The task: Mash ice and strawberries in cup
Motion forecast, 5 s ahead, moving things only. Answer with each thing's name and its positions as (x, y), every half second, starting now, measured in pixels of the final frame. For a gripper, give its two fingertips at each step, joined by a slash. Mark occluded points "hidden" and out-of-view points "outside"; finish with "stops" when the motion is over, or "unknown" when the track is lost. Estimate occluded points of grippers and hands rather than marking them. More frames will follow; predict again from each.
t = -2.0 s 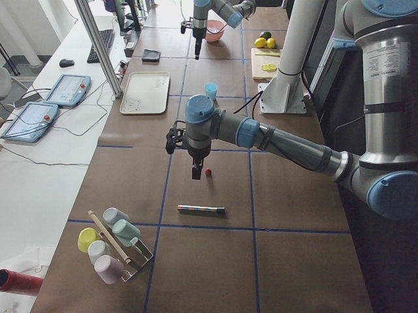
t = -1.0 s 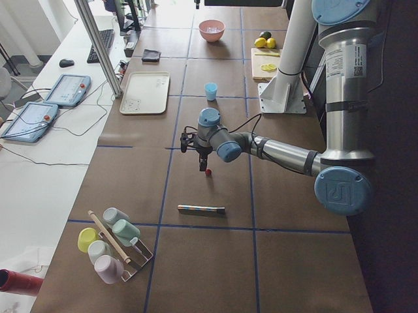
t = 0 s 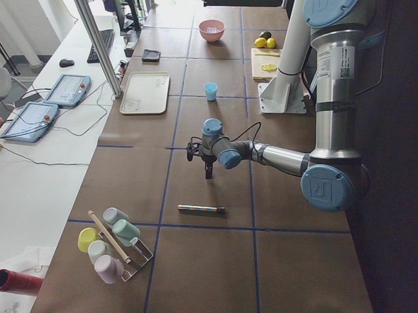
small red strawberry: hidden hidden hidden (208, 166) (206, 136) (203, 106) (202, 92) (202, 85) (205, 85) (208, 86) hidden
robot's left gripper: (208, 178)/(209, 163) (209, 177)/(209, 163) (209, 177)/(209, 164) (207, 175)/(208, 169) (204, 165)/(204, 159) (200, 115)/(200, 110) (200, 81)/(199, 77) (201, 84)/(200, 80) (204, 85)/(203, 82) (209, 88)/(209, 84) (211, 87)/(210, 83)
robot's right gripper: (205, 5)/outside (204, 5)/outside (204, 5)/outside (204, 5)/outside (205, 5)/outside (207, 5)/outside (209, 1)/outside stops

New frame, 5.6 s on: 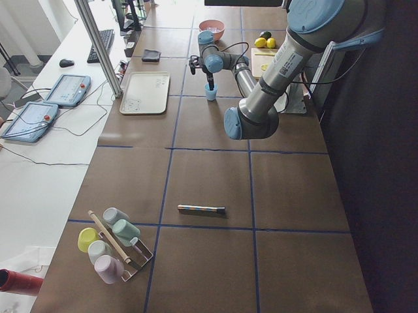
steel muddler with black tip: (202, 209) (202, 209) (202, 209) (202, 209) (202, 209) (202, 209) (202, 209) (202, 209) (201, 207) (200, 202) (198, 197)
robot's left gripper: (212, 89)/(210, 79) (209, 87)/(206, 76) (199, 97)/(197, 85) (187, 119)/(186, 105) (180, 164)/(183, 148) (184, 200)/(186, 182) (188, 216)/(187, 197) (193, 216)/(194, 198) (194, 218)/(195, 200) (195, 216)/(195, 204) (194, 211)/(195, 206)

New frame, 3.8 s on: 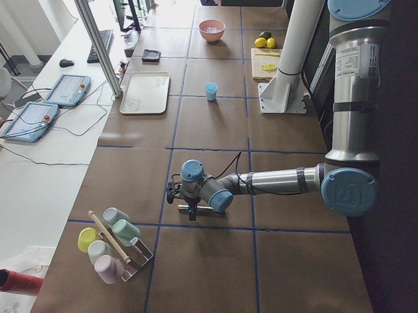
steel muddler with black tip: (202, 209) (200, 204) (199, 199) (197, 194) (192, 157) (186, 117) (189, 101) (192, 86) (195, 71) (202, 66) (205, 67)
robot's left gripper: (194, 218)/(195, 200) (195, 218)/(195, 202) (195, 213)/(195, 207) (191, 200)/(191, 195) (181, 154)/(183, 149) (178, 113)/(181, 110) (179, 84)/(182, 81) (188, 74)/(192, 70) (190, 66)/(193, 63) (197, 62)/(200, 59) (199, 59)/(203, 56)

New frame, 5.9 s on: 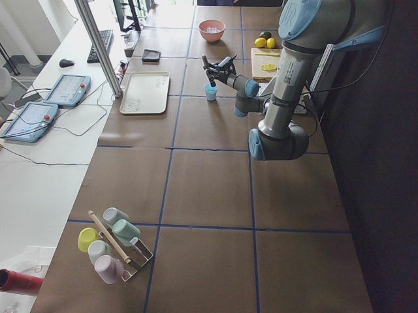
steel muddler with black tip: (209, 71) (209, 72) (208, 73) (208, 74) (207, 75) (206, 76) (200, 73) (193, 71) (188, 68) hidden hidden
robot's left gripper: (204, 67)/(207, 64) (204, 68)/(207, 65) (204, 69)/(207, 66) (203, 70)/(206, 67) (203, 72)/(206, 69) (202, 71)/(205, 68) (197, 65)/(201, 62) (195, 52)/(199, 49) (177, 73)/(179, 68) (172, 115)/(173, 110) (179, 147)/(178, 141)

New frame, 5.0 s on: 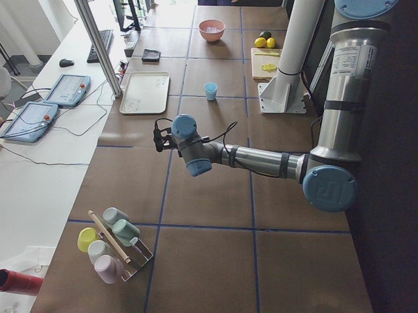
steel muddler with black tip: hidden hidden (197, 193) (200, 201) (202, 207) stops
robot's left gripper: (180, 148)/(179, 143) (186, 178)/(186, 172) (190, 202)/(191, 196) (193, 209)/(194, 203) (195, 211)/(196, 206) (194, 214)/(196, 201) (193, 215)/(198, 198) (182, 219)/(190, 199) (185, 233)/(190, 210) (185, 241)/(189, 216) (185, 241)/(189, 216)

